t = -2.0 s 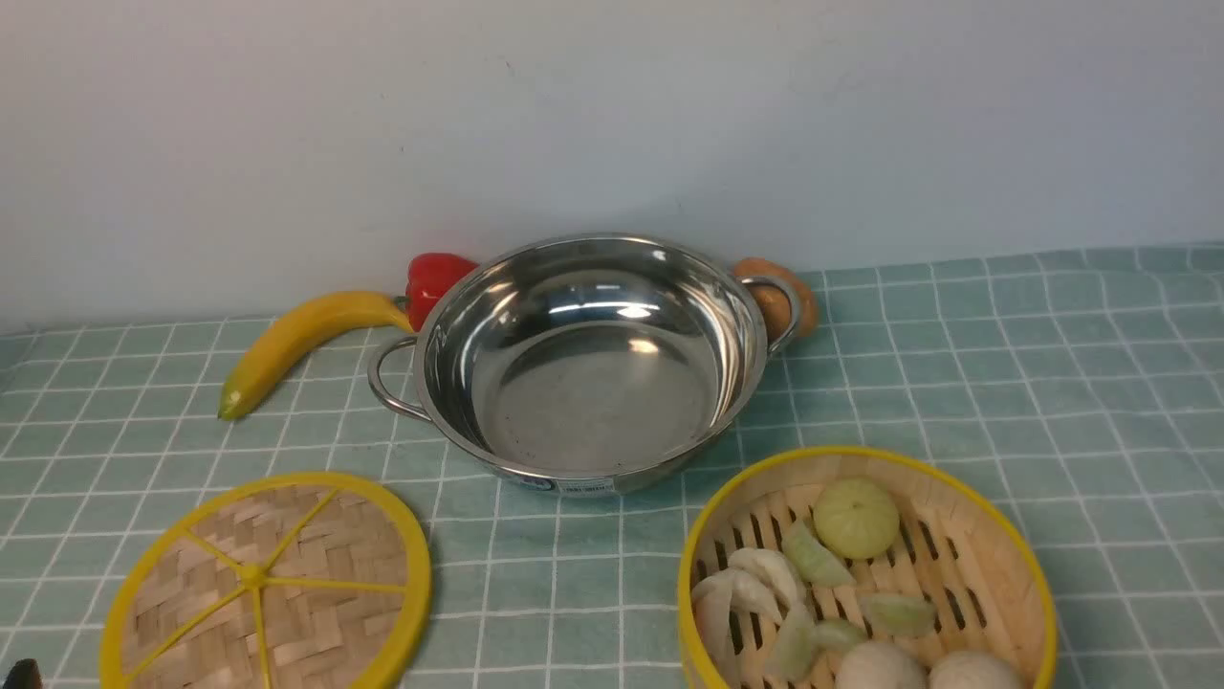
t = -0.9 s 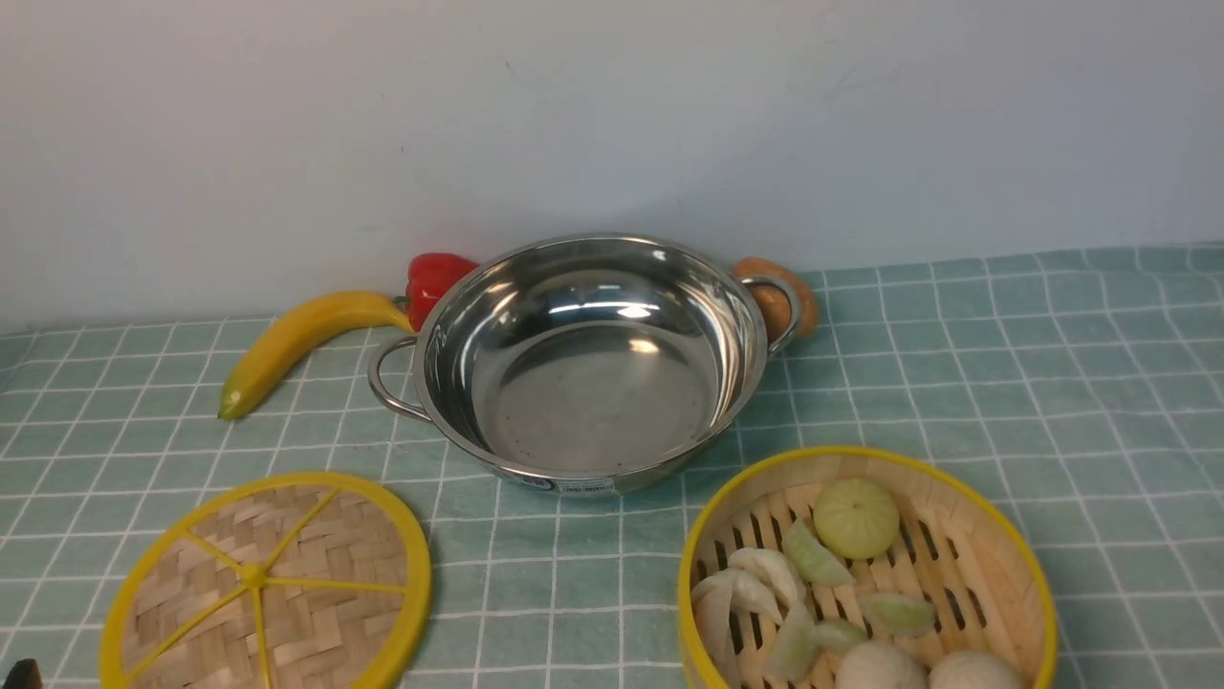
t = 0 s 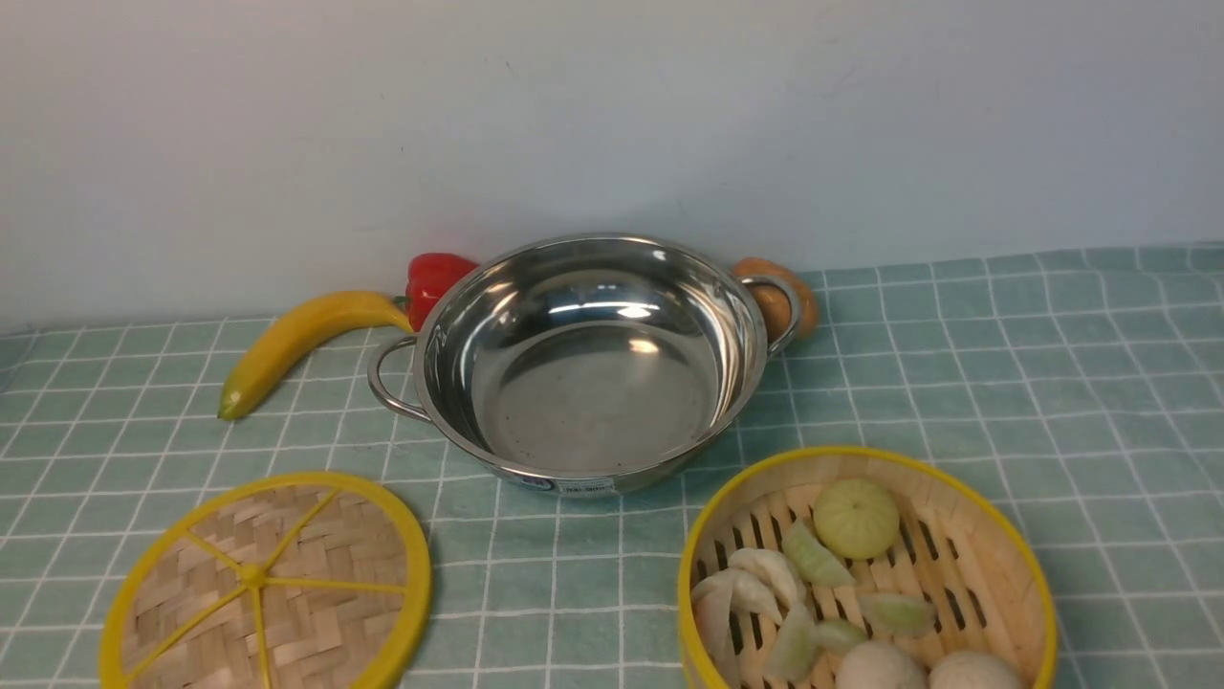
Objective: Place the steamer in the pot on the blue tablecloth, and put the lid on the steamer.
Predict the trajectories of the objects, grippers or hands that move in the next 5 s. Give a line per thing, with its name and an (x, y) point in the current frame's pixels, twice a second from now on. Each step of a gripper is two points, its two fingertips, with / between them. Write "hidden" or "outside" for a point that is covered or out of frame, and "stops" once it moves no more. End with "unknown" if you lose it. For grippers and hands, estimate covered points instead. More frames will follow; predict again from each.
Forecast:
bamboo steamer with dumplings: (866, 595) (866, 595) (866, 595) (866, 595) (866, 595) (866, 595) (866, 595) (885, 614) (886, 555) (722, 350) (562, 293)
robot's left gripper: outside outside outside (180, 613)/(226, 607) (181, 607)/(226, 605) stops
robot's right gripper: outside outside outside (1103, 477)/(1143, 477) (1025, 542)/(1064, 528) (1022, 544)/(1062, 531) (1004, 573)/(1041, 561) (1017, 585)/(1027, 582) (1074, 551)/(1085, 548) (867, 248)/(876, 246) (687, 236)/(696, 234)

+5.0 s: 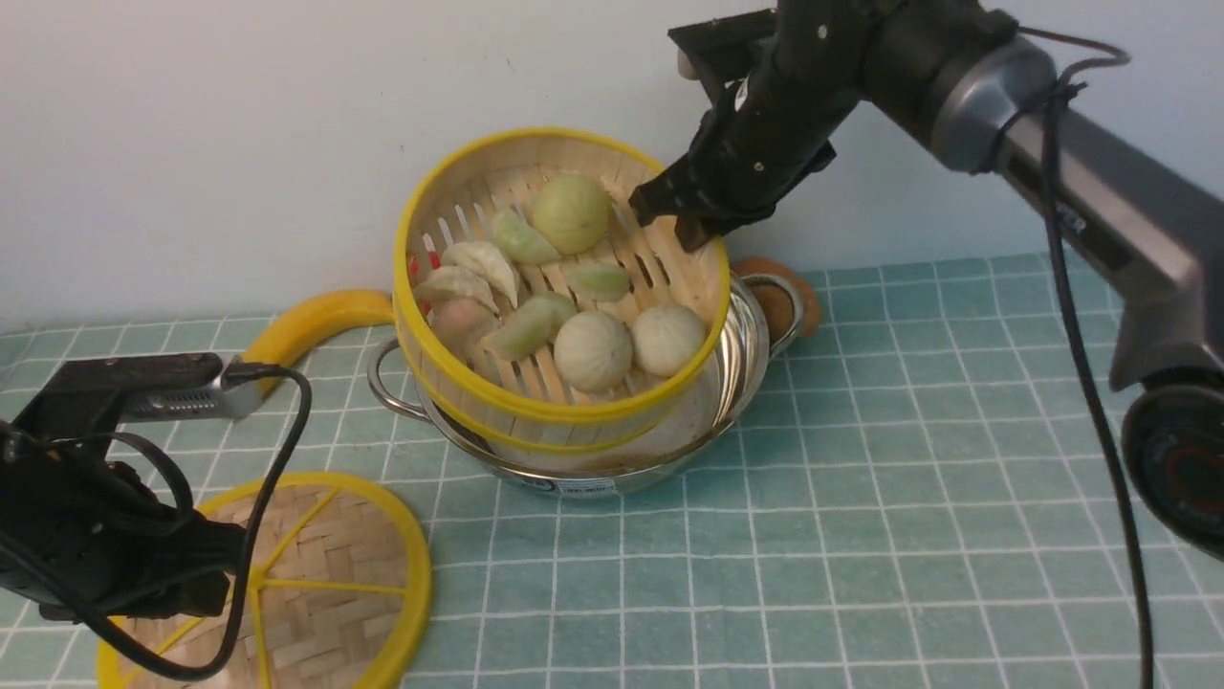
bamboo steamer with dumplings: (562, 293) (589, 333) (593, 348) (592, 347) (590, 354) (591, 362) stops
woven lid with yellow rim: (266, 595) (266, 595) (266, 595) (266, 595) (266, 595) (266, 595) (266, 595) (266, 595) (268, 597) (326, 393) (390, 239)
robot's left gripper: (178, 599)/(222, 598) (178, 598)/(222, 597) (181, 597)/(226, 595) (183, 597)/(227, 595) (183, 597)/(227, 595) (183, 594)/(227, 592) (201, 549)/(244, 545) (230, 573)/(269, 569) (242, 584)/(280, 580) (141, 428)/(164, 430) (466, 198)/(486, 202)
robot's right gripper: (687, 236)/(696, 234) (704, 279)/(711, 277) (702, 298)/(709, 296) (696, 293)/(703, 290) (699, 302)/(708, 299) (684, 317)/(719, 307) (700, 149)/(747, 137) outside outside outside outside

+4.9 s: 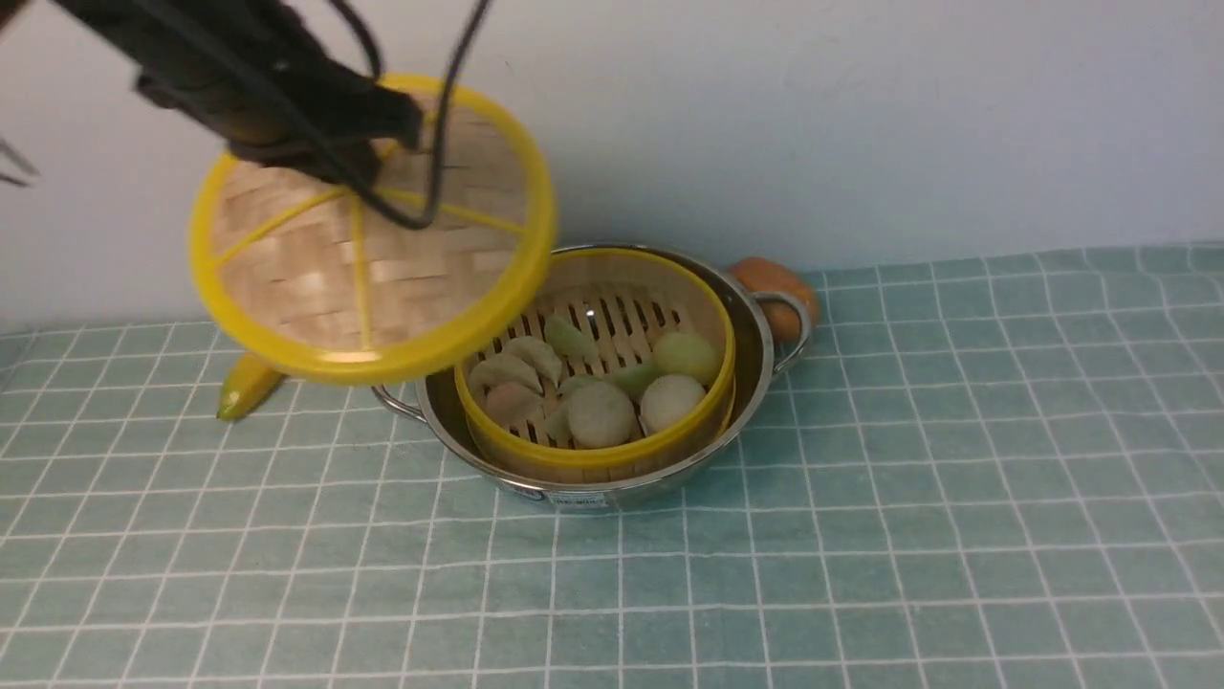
woven lid with yellow rim: (373, 230) (461, 278) (548, 325) (594, 336) (595, 341) stops
robot's left gripper: (367, 175)/(388, 179) (604, 279)/(621, 287) (586, 290)/(603, 297) (600, 286)/(617, 292) (589, 288)/(606, 294) (591, 300)/(608, 307) (572, 292)/(623, 311) outside/(573, 19) outside (260, 331)/(260, 331) (230, 591)/(230, 591)

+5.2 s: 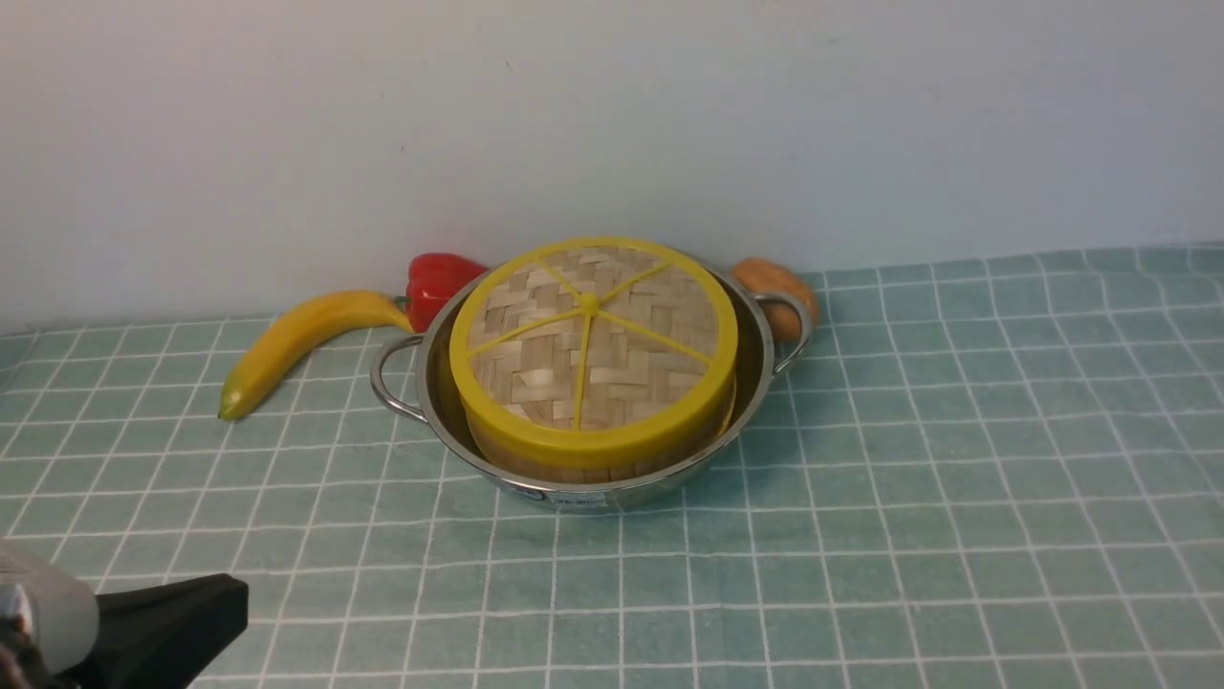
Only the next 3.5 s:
robot's left gripper: (231, 606)/(232, 607) (54, 605)/(64, 608) outside/(16, 675) outside/(19, 675) outside/(21, 674) outside/(25, 673) stops

